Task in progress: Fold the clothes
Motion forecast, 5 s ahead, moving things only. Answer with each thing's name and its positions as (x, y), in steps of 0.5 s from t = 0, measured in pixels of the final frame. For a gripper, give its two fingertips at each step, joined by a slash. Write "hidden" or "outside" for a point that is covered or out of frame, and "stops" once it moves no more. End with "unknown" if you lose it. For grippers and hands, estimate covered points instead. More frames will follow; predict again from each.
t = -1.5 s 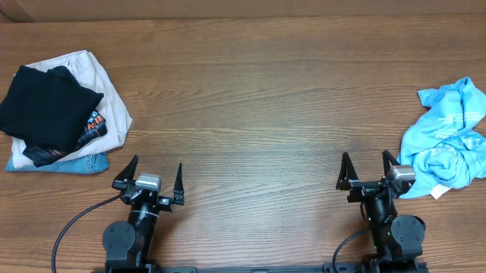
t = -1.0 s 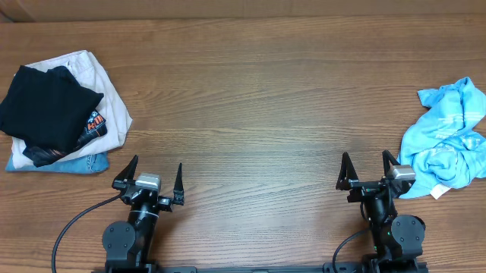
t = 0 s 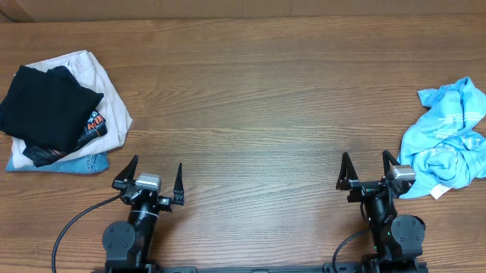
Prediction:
light blue t-shirt: (448, 139) (448, 139) (448, 139) (448, 139) (446, 140) (445, 141) (388, 132) (330, 123) (292, 118) stops
robot's left gripper: (138, 157)/(179, 164) (138, 157)/(179, 164) (138, 157)/(179, 163) (122, 145)/(168, 150) (124, 133)/(168, 136) (125, 133)/(169, 136) (125, 132)/(168, 134) (124, 129)/(168, 130) (150, 127)/(188, 128) (259, 125)/(290, 133) (277, 141)/(297, 143)
robot's right gripper: (345, 154)/(384, 153) (345, 154)/(384, 153) (346, 154)/(384, 153) (363, 141)/(404, 146) (358, 111)/(398, 119) (387, 155)/(415, 173) (376, 155)/(384, 161) (263, 54)/(282, 49) (328, 85)/(364, 92) (384, 97)/(417, 117) (383, 97)/(416, 117)

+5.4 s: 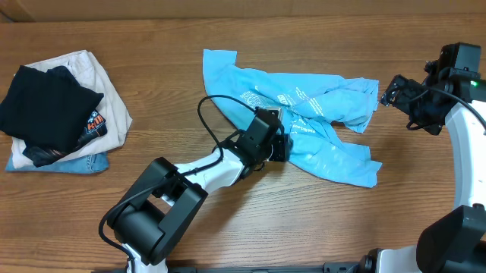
light blue t-shirt: (292, 118) (292, 118) (275, 114) (262, 110) (262, 109) (264, 103) (264, 82) (260, 75) (255, 77) (250, 79) (256, 77)
robot's left gripper: (274, 142)/(291, 143) (269, 142)/(276, 140) (213, 121)/(217, 118) (170, 115)/(200, 99) (236, 179)/(262, 165) (259, 145)/(259, 145) (246, 33)/(246, 33) (227, 22)/(227, 22) (211, 17)/(212, 17) (210, 19)/(211, 19) (208, 20)/(210, 20)
robot's right gripper: (383, 98)/(416, 118) (383, 98)/(416, 118) (382, 99)/(416, 119) (382, 99)/(415, 119) (382, 100)/(415, 120) (382, 101)/(415, 121) (353, 108)/(386, 124) (311, 126)/(343, 124) (308, 123)/(339, 117) (315, 119)/(328, 116) (321, 120)/(321, 120)

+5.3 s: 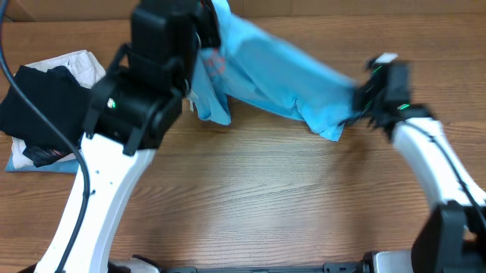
light blue t-shirt: (262, 74) (289, 85) (285, 111) (289, 125) (285, 124) (285, 124) (285, 124) (279, 114) stops
robot's left gripper: outside (188, 65)/(189, 65) (206, 143)/(206, 143) (238, 153)/(238, 153) (235, 175)/(264, 176) (244, 164)/(271, 164) (241, 168)/(242, 168) (166, 123)/(167, 123) stops
robot's right gripper: (374, 82)/(375, 82) (412, 91)/(412, 91) (382, 156)/(383, 156) (380, 156)/(382, 157) (380, 155)/(382, 155) (379, 154)/(382, 155) (375, 157)/(380, 159) (366, 159)/(372, 162) (349, 177)/(360, 182) (349, 171)/(359, 175) (355, 177)/(355, 177)

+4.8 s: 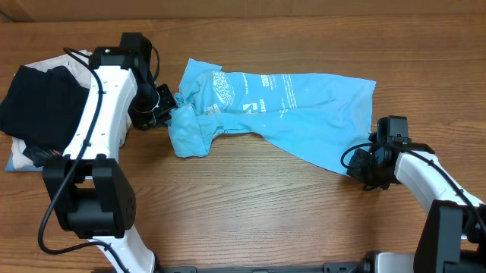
light blue t-shirt: (279, 114) (275, 115) (273, 118) (276, 121) (276, 121) (276, 121) (276, 122) (276, 122) (276, 122) (275, 122) (269, 129)
robot's left gripper: (168, 125)/(168, 124) (175, 128)/(175, 128) (155, 152)/(175, 144) (191, 142)/(209, 138) (187, 152)/(205, 146) (199, 163)/(205, 161) (194, 157)/(200, 155) (196, 157)/(208, 154) (194, 161)/(204, 159) (192, 159)/(192, 159) (150, 109)/(150, 109)
robot's right gripper: (354, 174)/(355, 174) (368, 139)/(369, 140) (393, 132)/(393, 132) (394, 133)/(394, 133) (394, 133)/(394, 133) (394, 133)/(394, 133) (394, 133)/(394, 133) (394, 133)/(394, 133) (394, 134)/(394, 134) (393, 133)/(393, 133) (408, 106)/(408, 106)

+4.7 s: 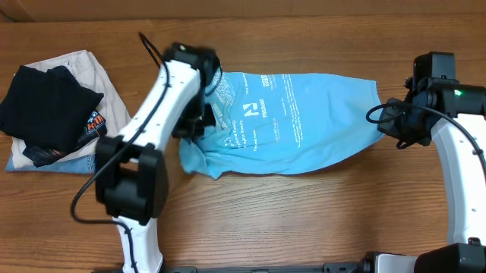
light blue t-shirt: (274, 121) (266, 134) (258, 148) (263, 143) (267, 98) (262, 47) (279, 93) (277, 100) (269, 115) (267, 119) (265, 107)
robot's left gripper: (189, 142)/(189, 142) (104, 109)/(104, 109) (53, 104)/(54, 103) (69, 61)/(69, 61) outside (137, 43)/(138, 43) (179, 130)/(179, 130) (166, 163)/(167, 163) (155, 190)/(156, 190) (145, 189)/(145, 189) (153, 143)/(153, 143)
robot's right gripper: (389, 129)/(389, 129) (435, 93)/(436, 93) outside outside outside (454, 47)/(454, 47) (418, 135)/(419, 135) (416, 163)/(416, 163) (425, 169)/(425, 170) (428, 174)/(428, 174) (420, 153)/(420, 153)

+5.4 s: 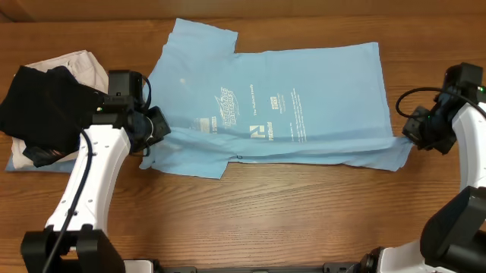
robot's left gripper: (157, 134)/(157, 134) (159, 116)/(159, 116) (155, 111)/(156, 111) (157, 113)/(158, 112) (156, 107)/(158, 105) (153, 119)/(163, 112) (155, 130)/(165, 124) (154, 135)/(162, 129) (152, 135)/(161, 130) (158, 131)/(158, 131) (161, 105)/(161, 105)
robot's right gripper: (413, 140)/(414, 140) (400, 117)/(400, 117) (396, 114)/(396, 114) (395, 114)/(395, 114) (395, 114)/(395, 114) (395, 114)/(395, 114) (395, 115)/(395, 115) (394, 116)/(394, 116) (394, 116)/(394, 116) (394, 116)/(394, 116) (395, 112)/(395, 112)

